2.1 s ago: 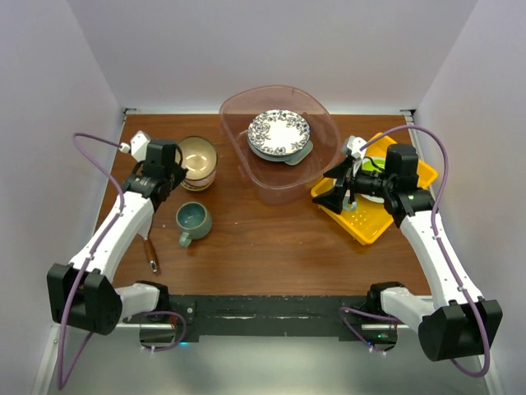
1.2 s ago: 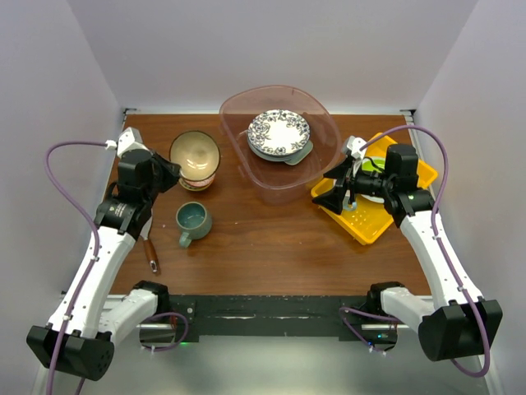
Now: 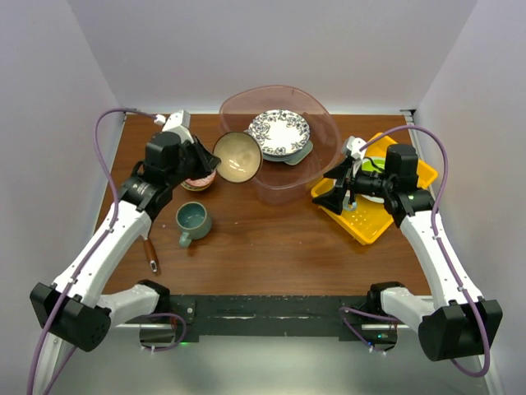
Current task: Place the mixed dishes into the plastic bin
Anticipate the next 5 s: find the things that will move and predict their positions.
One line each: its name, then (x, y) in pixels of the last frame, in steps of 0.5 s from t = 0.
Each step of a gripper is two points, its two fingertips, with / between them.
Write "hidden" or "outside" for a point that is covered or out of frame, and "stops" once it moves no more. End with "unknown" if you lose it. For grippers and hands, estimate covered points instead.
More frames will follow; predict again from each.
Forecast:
beige bowl with dark rim: (238, 157) (255, 146) (275, 147) (285, 162) (284, 175) stops
robot's left gripper: (217, 159)/(219, 159) (236, 147)/(237, 146) (260, 141)/(261, 141) (270, 158)/(271, 158) (268, 170)/(269, 170) (264, 163)/(276, 168) (256, 138)/(278, 147) (243, 127)/(267, 136) (208, 123)/(236, 131) (184, 141)/(214, 150) (168, 169)/(199, 174)

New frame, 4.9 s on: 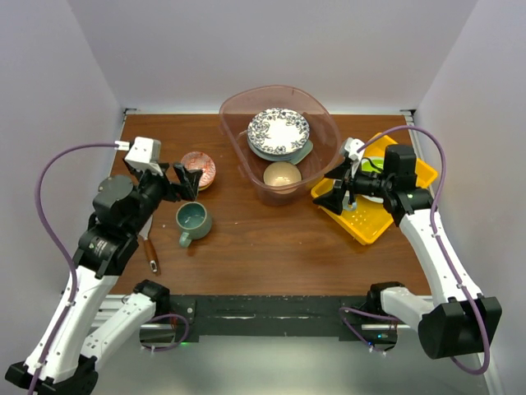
red patterned bowl: (197, 170) (197, 170) (197, 170) (197, 170) (197, 170) (197, 170) (197, 170) (197, 166) (194, 160) (190, 162) (194, 174)
robot's left gripper: (169, 164)/(200, 170) (168, 180)/(199, 185) (174, 190)/(204, 193) (179, 191)/(207, 190) (172, 184)/(192, 180) (177, 169)/(188, 167) (179, 170)/(183, 169) (180, 168)/(180, 168) (174, 154)/(174, 154) (170, 163)/(170, 163) (175, 176)/(175, 176)

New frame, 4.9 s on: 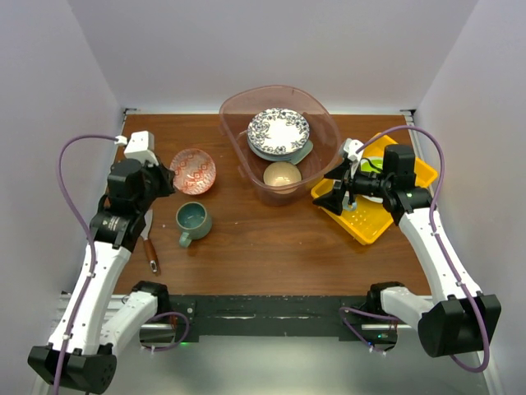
red patterned bowl: (192, 171) (200, 179) (208, 186) (224, 192) (247, 196) (264, 196) (273, 193) (276, 187) (280, 176) (287, 160) (290, 157)
robot's left gripper: (172, 172)/(172, 172) (180, 178)/(180, 178) (188, 183)/(188, 183) (205, 187)/(205, 187) (232, 191)/(232, 191) (247, 192)/(248, 192) (253, 191)/(254, 191) (256, 186)/(256, 186) (242, 176)/(268, 181) (195, 184)/(227, 195) (182, 194)/(214, 204)
robot's right gripper: (314, 200)/(324, 176) (313, 201)/(323, 176) (313, 203)/(322, 179) (307, 202)/(313, 176) (289, 189)/(299, 163) (286, 176)/(306, 157) (286, 178)/(309, 163) (290, 178)/(292, 177) (291, 163)/(292, 163) (299, 139)/(300, 139) (296, 154)/(297, 153)

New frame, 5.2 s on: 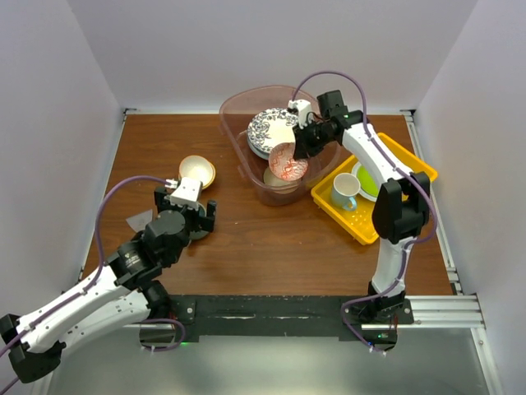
red patterned bowl: (288, 161) (288, 170) (285, 176) stops
robot's left gripper: (179, 194)/(211, 202) (177, 193)/(209, 201) (176, 193)/(209, 200) (176, 192)/(208, 200) (175, 192)/(207, 199) (175, 192)/(208, 199) (183, 196)/(214, 201) (186, 207)/(215, 210) (184, 213)/(214, 214) (184, 215)/(213, 215) (183, 218)/(212, 218)
robot's right gripper: (296, 157)/(296, 157) (296, 169)/(296, 168) (293, 172)/(296, 170) (290, 175)/(299, 167) (294, 168)/(308, 154) (303, 180)/(318, 158) (315, 185)/(328, 164) stops

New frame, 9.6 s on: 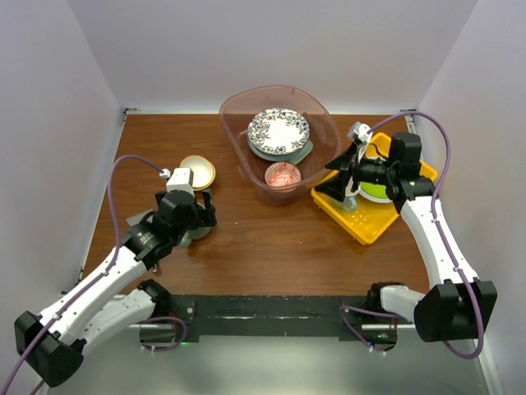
robot's left gripper: (183, 210)/(213, 208) (184, 208)/(213, 206) (184, 206)/(213, 204) (184, 202)/(212, 199) (184, 203)/(212, 200) (184, 203)/(211, 200) (183, 203)/(211, 199) (183, 203)/(211, 199) (179, 201)/(206, 197) (176, 180)/(192, 176) (180, 177)/(184, 176)

